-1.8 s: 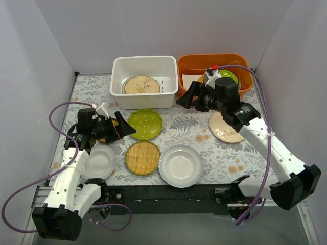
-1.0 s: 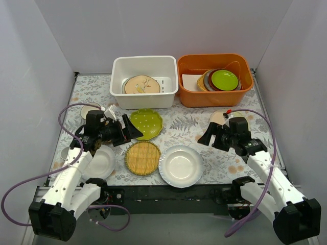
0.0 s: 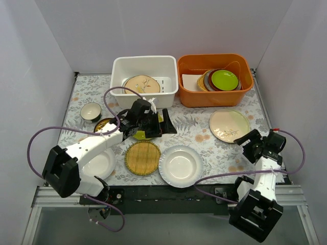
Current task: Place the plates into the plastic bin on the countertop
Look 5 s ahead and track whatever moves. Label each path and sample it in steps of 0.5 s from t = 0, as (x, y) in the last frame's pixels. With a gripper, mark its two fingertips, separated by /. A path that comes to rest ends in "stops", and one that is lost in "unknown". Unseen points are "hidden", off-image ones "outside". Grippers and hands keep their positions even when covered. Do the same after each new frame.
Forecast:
cream and green plate with leaf sprig: (229, 126) (229, 126) (229, 126) (229, 125) (227, 125) (221, 128) (215, 130) (213, 128) (212, 127) stops
robot's left gripper: (162, 135)/(177, 132) (174, 133)/(190, 130) (176, 131)/(191, 129) (176, 131)/(192, 129) (176, 132)/(191, 130) (176, 132)/(191, 130) (176, 133)/(191, 131) (180, 137)/(194, 134) (191, 134)/(204, 129) (201, 146)/(213, 138) (205, 146)/(215, 140)
robot's right gripper: (235, 141)/(243, 152) (239, 141)/(245, 152) (243, 136)/(247, 144) (243, 136)/(245, 140) (242, 137)/(242, 138) (236, 141)/(236, 142) (233, 138)/(233, 138) (231, 134)/(231, 134) (229, 133)/(229, 133) (229, 132)/(229, 132) (228, 130)/(228, 130)

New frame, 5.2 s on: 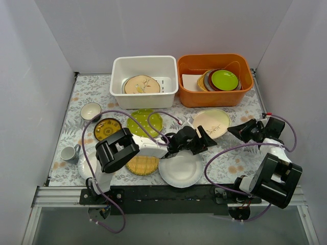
cream and green plate with leaf sprig: (211, 124) (209, 126) (208, 127) (208, 127) (207, 127) (207, 126) (207, 126) (206, 126) (206, 127) (207, 128) (204, 135)
robot's left gripper: (208, 148)/(216, 143) (209, 148)/(217, 143) (198, 131)/(208, 124) (178, 127)/(189, 120) (181, 130)/(191, 125) (187, 130)/(191, 128) (189, 129)/(189, 128) (187, 129)/(188, 129) (187, 128)/(188, 128) (192, 128)/(193, 127) (196, 145)/(197, 145)
robot's right gripper: (229, 128)/(229, 128) (228, 126)/(228, 126) (229, 130)/(230, 133) (229, 133)/(231, 136) (225, 131)/(226, 134) (225, 132)/(226, 133) (225, 131)/(225, 132) (223, 130)/(224, 132) (222, 131)/(223, 133) (221, 133)/(222, 134) (218, 134)/(219, 135)

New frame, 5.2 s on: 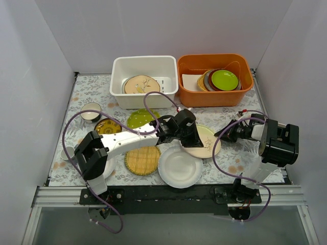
cream and green plate with leaf sprig: (201, 141) (199, 141) (198, 140) (198, 140) (198, 140) (198, 140) (199, 139) (201, 135) (196, 126) (189, 115) (171, 102)
robot's left gripper: (202, 146)/(203, 146) (198, 148)/(206, 146) (169, 134)/(180, 129) (174, 137)/(185, 133) (178, 141)/(185, 139) (182, 141)/(185, 140) (182, 140)/(186, 139) (186, 132)/(187, 132) (181, 125)/(183, 124) (173, 115)/(174, 114) (155, 103)/(156, 102)
robot's right gripper: (215, 135)/(216, 136) (214, 136)/(215, 136) (214, 136)/(215, 136) (214, 136)/(215, 136) (214, 136)/(215, 136) (214, 136)/(215, 136) (214, 135)/(215, 136) (214, 133)/(218, 136) (218, 126)/(223, 129) (218, 125)/(225, 129) (216, 134)/(223, 138)

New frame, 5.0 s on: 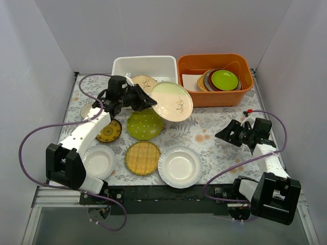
cream and green plate with leaf sprig: (171, 102) (151, 76) (140, 73) (137, 74) (140, 78) (143, 80) (148, 82) (153, 85) stops
robot's left gripper: (155, 103)/(156, 102) (134, 80)/(135, 78) (127, 82)/(128, 80) (125, 79)/(126, 77) (126, 82)/(127, 80) (130, 82)/(132, 81) (131, 82)/(134, 79) (131, 82)/(137, 76) (127, 78)/(134, 69) (122, 75)/(130, 67) (123, 111)/(131, 103)
robot's right gripper: (216, 135)/(223, 138) (215, 140)/(222, 143) (214, 140)/(222, 144) (214, 141)/(221, 145) (213, 142)/(221, 146) (213, 142)/(221, 146) (213, 143)/(221, 147) (213, 143)/(221, 147) (213, 143)/(221, 147) (212, 141)/(220, 144) (207, 145)/(214, 148)

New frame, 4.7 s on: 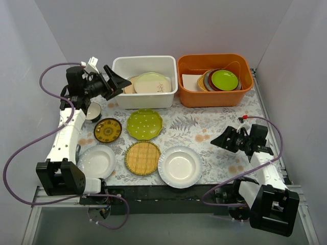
green polka-dot plate: (145, 124) (145, 124) (145, 124) (145, 124) (145, 124) (145, 124) (146, 123) (147, 120) (147, 119) (146, 120) (146, 117)
robot's left gripper: (123, 90)/(131, 82) (124, 120)/(132, 112) (125, 137)/(131, 128) (125, 135)/(130, 128) (130, 137)/(134, 132) (134, 136)/(135, 135) (134, 135)/(135, 134) (134, 130)/(135, 129) (133, 131)/(134, 130) (132, 132)/(133, 131) (130, 129)/(131, 128)
robot's right gripper: (211, 141)/(218, 144) (205, 146)/(212, 149) (200, 145)/(208, 148) (200, 144)/(208, 147) (201, 145)/(209, 148) stops

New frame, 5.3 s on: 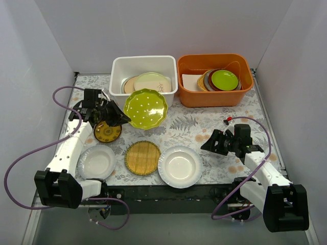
green polka-dot plate: (146, 109) (147, 91) (147, 80) (146, 74) (144, 73) (144, 76) (145, 78) (147, 80) (151, 83) (154, 84) (154, 84)
robot's left gripper: (129, 120)/(130, 119) (131, 100)/(132, 99) (133, 90)/(134, 89) (133, 82)/(134, 81) (131, 84)/(131, 83) (131, 85)/(132, 84) (132, 89)/(133, 88) (132, 89)/(134, 87) (133, 89)/(135, 86) (130, 85)/(137, 78) (125, 70)/(134, 61)

